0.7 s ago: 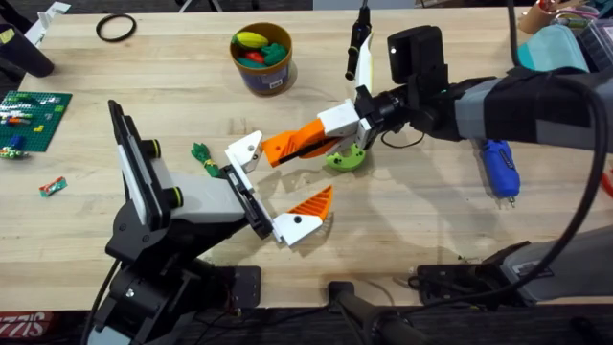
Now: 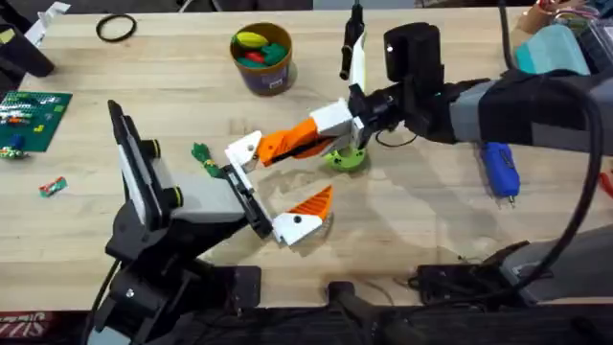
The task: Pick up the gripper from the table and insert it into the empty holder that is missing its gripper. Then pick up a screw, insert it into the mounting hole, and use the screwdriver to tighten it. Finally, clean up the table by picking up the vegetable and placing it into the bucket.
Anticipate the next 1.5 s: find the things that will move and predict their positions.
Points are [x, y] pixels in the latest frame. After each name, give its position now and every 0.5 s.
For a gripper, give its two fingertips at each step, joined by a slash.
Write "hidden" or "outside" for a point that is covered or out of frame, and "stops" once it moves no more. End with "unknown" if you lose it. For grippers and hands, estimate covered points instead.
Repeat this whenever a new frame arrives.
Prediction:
orange gripper finger: [287, 147] [278, 144] [273, 143] [272, 145]
right gripper: [264, 162]/[267, 166] [249, 160]/[252, 165] [239, 165]/[243, 170] [241, 166]/[245, 171]

